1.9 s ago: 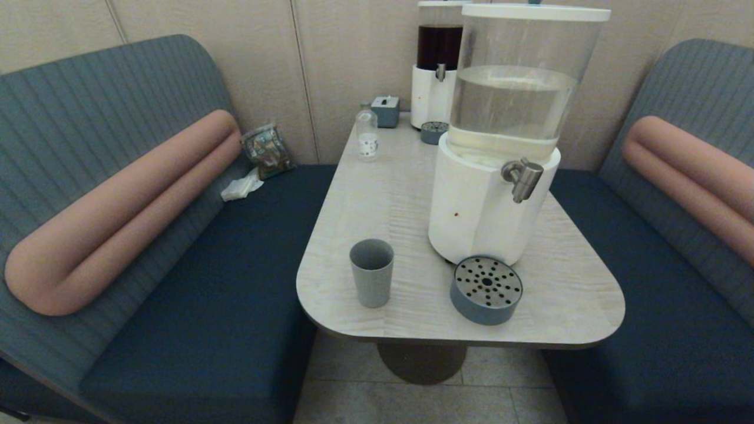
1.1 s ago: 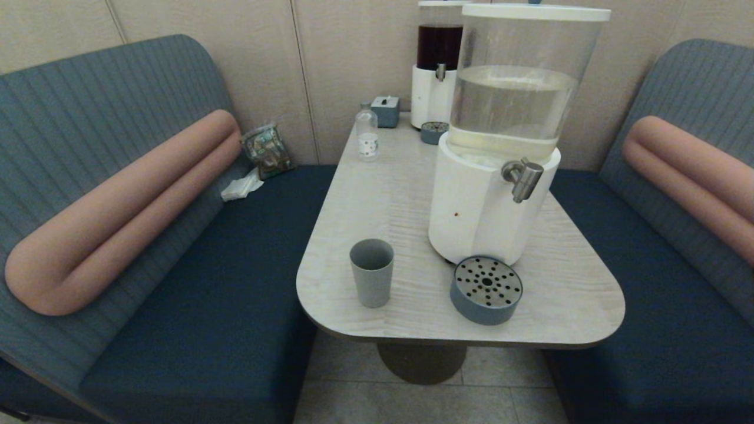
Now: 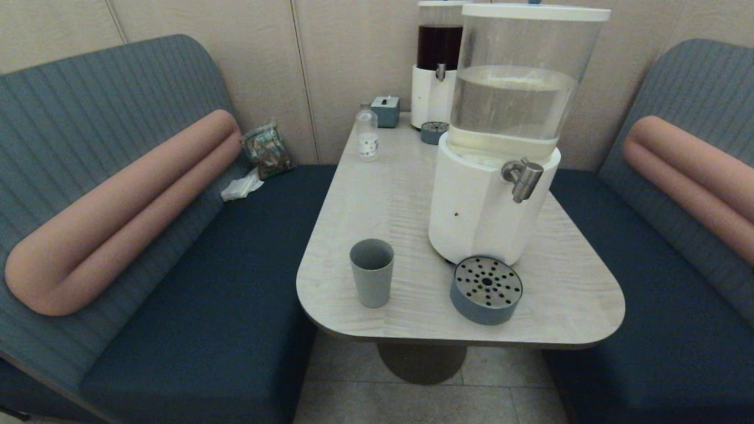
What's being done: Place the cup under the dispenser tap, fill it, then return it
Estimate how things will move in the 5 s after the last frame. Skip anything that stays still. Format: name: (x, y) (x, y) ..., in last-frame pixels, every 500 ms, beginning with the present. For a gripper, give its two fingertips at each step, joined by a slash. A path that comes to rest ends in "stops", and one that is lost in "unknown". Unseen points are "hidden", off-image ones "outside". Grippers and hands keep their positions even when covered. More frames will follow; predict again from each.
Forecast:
left gripper: outside (181, 216)/(185, 221) (218, 235)/(222, 241) (271, 263)/(275, 268) (291, 273)/(296, 278) (302, 270)/(307, 275) (300, 275)/(326, 286) (304, 283)/(344, 304) (311, 283)/(356, 306) (321, 274)/(367, 296) (327, 271)/(374, 293)

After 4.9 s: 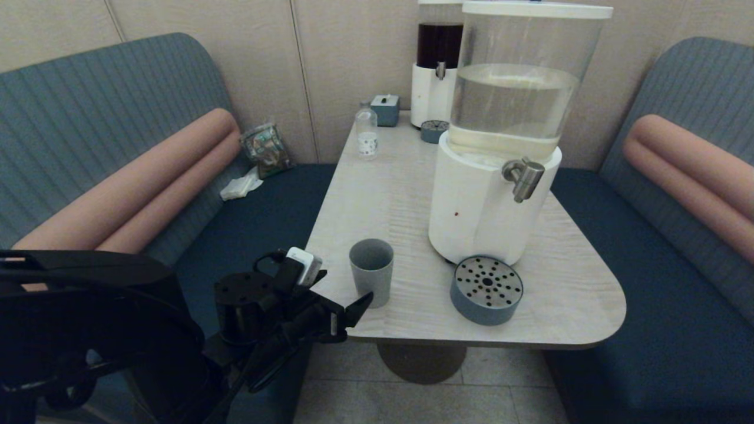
grey cup: (372, 272) (372, 272) (371, 269) (369, 264) (368, 261) (366, 259) (362, 257) (357, 250) (366, 243) (399, 250) (436, 264)
left gripper: (326, 271)/(373, 293) (332, 268)/(378, 290) (335, 263)/(381, 284) (337, 257)/(383, 276) (339, 254)/(385, 272) (341, 251)/(385, 267) (342, 253)/(379, 265) (339, 248)/(374, 259) (344, 243)/(384, 253) (375, 250)/(419, 264) (411, 266)/(457, 283)

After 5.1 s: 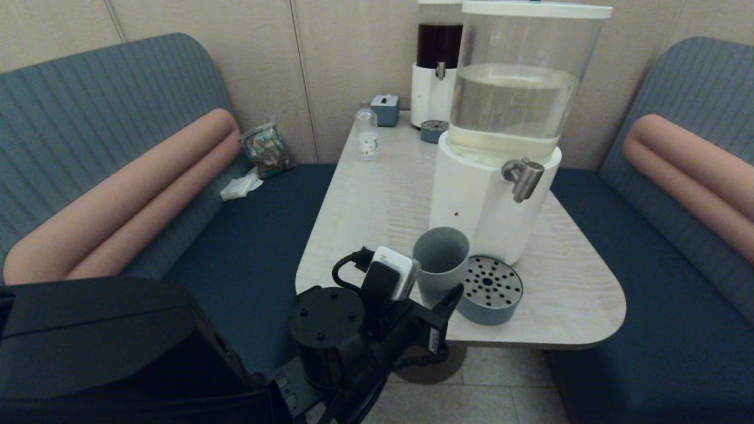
grey cup: (441, 266) (472, 282) (488, 281) (498, 273) (497, 263) (491, 260) (493, 258) (495, 256) (497, 256) stops
left gripper: (416, 269)/(462, 285) (446, 285)/(494, 303) (463, 284)/(510, 301) (474, 276)/(520, 291) (474, 265)/(518, 278) (468, 262)/(511, 274) (470, 260)/(513, 272) (472, 259)/(514, 271) (475, 258)/(516, 270) (475, 257)/(516, 268) (473, 252)/(513, 263)

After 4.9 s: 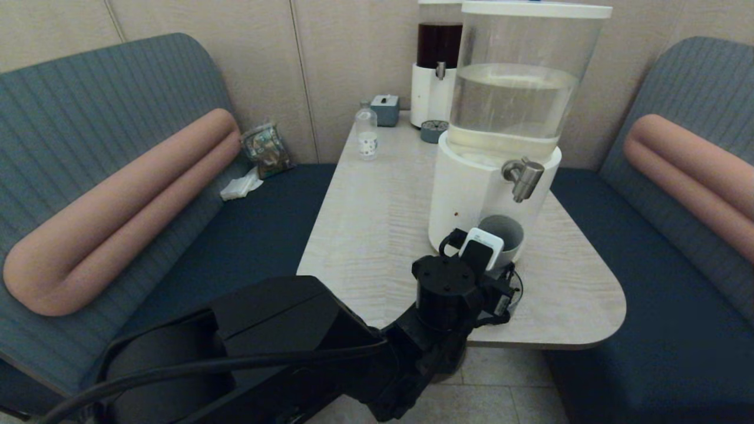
left gripper: (474, 252)/(514, 264) (472, 250)/(512, 262) (470, 248)/(510, 260) (471, 246)/(511, 258) (472, 246)/(512, 258) (465, 248)/(511, 262) (457, 249)/(509, 267) (428, 251)/(486, 265) (362, 250)/(431, 261) (284, 219)/(329, 228) (194, 218)/(204, 223)

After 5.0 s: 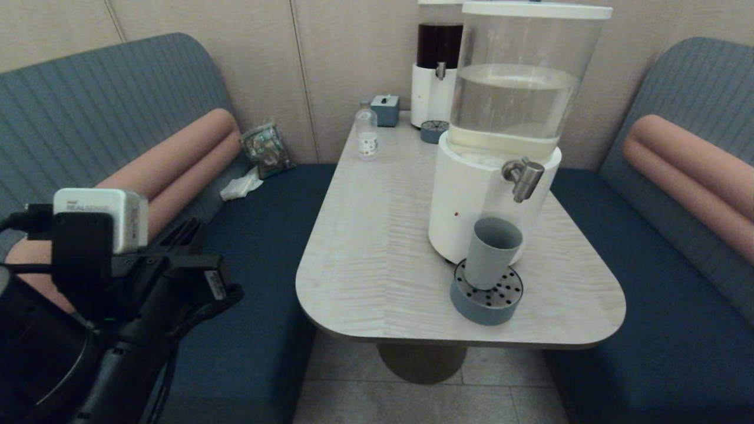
left gripper: (194, 218)/(204, 223) (69, 249)/(80, 251) outside outside outside outside outside outside outside outside outside

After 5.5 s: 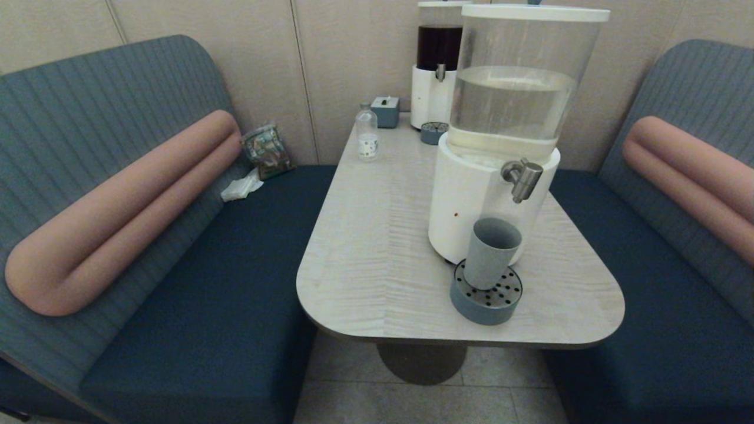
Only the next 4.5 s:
right gripper: outside outside outside outside (670, 175)/(671, 171) (619, 179)/(620, 174) (582, 170)/(583, 166) (561, 173)/(562, 169) (550, 174)/(551, 169) (548, 166)/(549, 163)

